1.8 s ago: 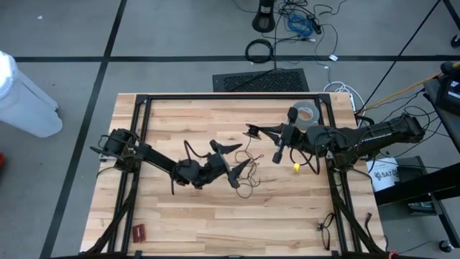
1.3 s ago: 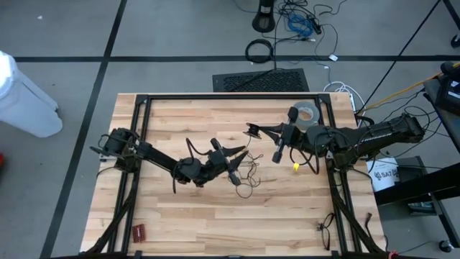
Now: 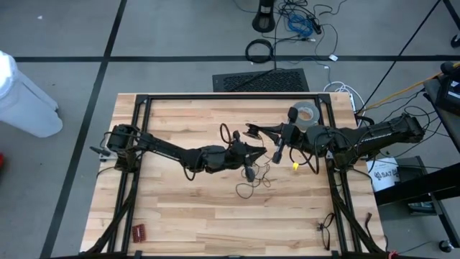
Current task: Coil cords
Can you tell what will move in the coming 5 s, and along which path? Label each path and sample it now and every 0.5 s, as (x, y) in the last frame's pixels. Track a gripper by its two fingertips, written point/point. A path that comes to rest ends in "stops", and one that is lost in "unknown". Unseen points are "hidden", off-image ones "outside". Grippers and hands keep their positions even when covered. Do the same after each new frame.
black spool: (252, 131) (257, 133) (263, 139) (264, 140) (264, 139) (266, 137) (269, 135) (272, 135) (272, 136) (269, 139) (264, 142)
robot's left gripper: (266, 150)/(266, 152) (260, 163)/(264, 176) (259, 170)/(263, 183) (262, 161)/(266, 173) (260, 153)/(266, 164) (262, 155)/(264, 158) (250, 173)/(250, 174) (228, 167)/(228, 167) (233, 163)/(238, 176) (264, 153)/(267, 168) (269, 161)/(270, 175)
robot's right gripper: (259, 128)/(259, 128) (263, 130)/(263, 130) (270, 135)/(270, 135) (270, 136)/(270, 136) (271, 135)/(271, 135) (272, 133)/(272, 133) (280, 127)/(280, 127) (283, 129)/(283, 129) (279, 131)/(279, 131) (276, 133)/(276, 133) (271, 137)/(271, 137)

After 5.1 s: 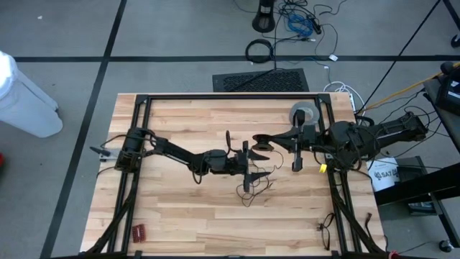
thin dark cord: (258, 181) (257, 181) (256, 180) (256, 179) (256, 179) (255, 179) (255, 179) (255, 179) (255, 179) (252, 175) (243, 165)
robot's left gripper: (269, 161)/(270, 175) (269, 162)/(270, 176) (270, 162)/(269, 176) (270, 158)/(269, 171) (270, 155)/(270, 161) (270, 161)/(269, 164) (270, 160)/(269, 169) (272, 165)/(271, 174) (271, 158)/(271, 164) (260, 147)/(260, 148) (235, 132)/(236, 132)

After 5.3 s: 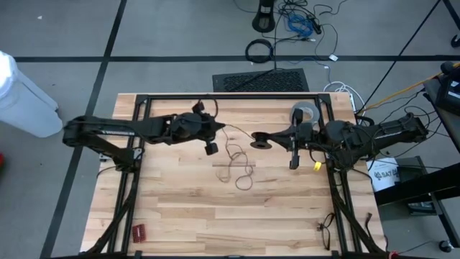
black spool: (261, 140) (254, 143) (251, 142) (248, 140) (243, 138) (241, 143) (241, 139) (241, 132) stops
thin dark cord: (236, 157) (235, 155) (234, 155) (235, 158) (237, 161) (237, 161) (237, 164) (236, 168) (242, 173) stops
robot's left gripper: (224, 125)/(224, 125) (224, 125)/(224, 125) (221, 127)/(221, 127) (224, 132)/(224, 132) (228, 143)/(228, 143) (229, 140)/(229, 140) (226, 131)/(226, 131) (238, 139)/(238, 139) (250, 153)/(250, 153) (251, 147)/(251, 147) (247, 154)/(248, 157)
robot's right gripper: (267, 136)/(267, 136) (260, 141)/(260, 141) (256, 138)/(256, 138) (254, 137)/(254, 137) (250, 132)/(250, 132) (246, 141)/(246, 141) (247, 141)/(247, 141) (248, 131)/(248, 131) stops

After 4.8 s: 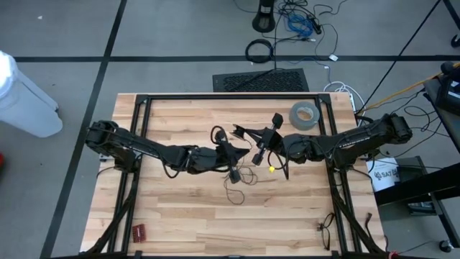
black spool: (239, 132) (243, 133) (245, 136) (247, 139) (248, 140) (247, 141) (247, 142) (247, 147) (247, 153) (245, 156) (243, 154)
robot's left gripper: (249, 151)/(249, 152) (246, 157)/(249, 166) (246, 158)/(249, 170) (248, 161)/(250, 174) (245, 161)/(247, 174) (245, 158)/(247, 170) (246, 161)/(247, 167) (240, 156)/(240, 156) (233, 149)/(233, 149) (224, 146)/(224, 147) (224, 151)/(224, 151)
robot's right gripper: (245, 130)/(245, 130) (249, 131)/(249, 131) (255, 133)/(255, 133) (254, 136)/(254, 136) (254, 137)/(254, 137) (254, 137)/(254, 137) (254, 139)/(254, 139) (254, 142)/(254, 142) (253, 149)/(253, 149) (252, 151)/(252, 151) (248, 151)/(248, 151)

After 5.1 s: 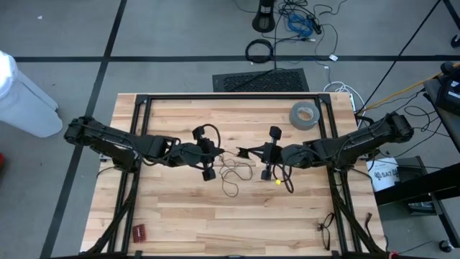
black spool: (243, 153) (236, 145) (233, 138) (232, 136) (232, 137) (232, 139) (234, 142) (237, 144) (241, 145) (250, 146) (259, 147)
thin dark cord: (234, 170) (236, 168) (238, 168) (242, 170) (241, 170) (238, 169) (240, 172) (242, 177) (244, 177) stops
robot's left gripper: (224, 150)/(224, 150) (227, 143)/(227, 144) (233, 144)/(233, 144) (241, 148)/(241, 148) (240, 150)/(244, 160) (239, 167)/(242, 180) (225, 162)/(232, 174) (239, 164)/(243, 177) (244, 164)/(247, 173) (241, 170)/(242, 171) (235, 177)/(235, 178)
robot's right gripper: (248, 150)/(248, 150) (243, 143)/(243, 143) (238, 136)/(238, 136) (239, 135)/(239, 135) (238, 136)/(238, 136) (239, 136)/(239, 136) (241, 139)/(241, 139) (243, 142)/(243, 142) (244, 142)/(244, 142) (244, 143)/(244, 143) (258, 142)/(258, 142)

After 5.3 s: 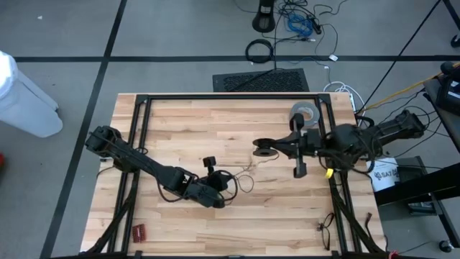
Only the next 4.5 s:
robot's left gripper: (231, 176)/(231, 177) (224, 181)/(224, 182) (220, 177)/(221, 187) (246, 162)/(249, 173) (262, 164)/(264, 176) (266, 163)/(269, 175) (266, 166)/(267, 169) (269, 156)/(269, 156) (270, 151)/(271, 151) (267, 147)/(267, 147)

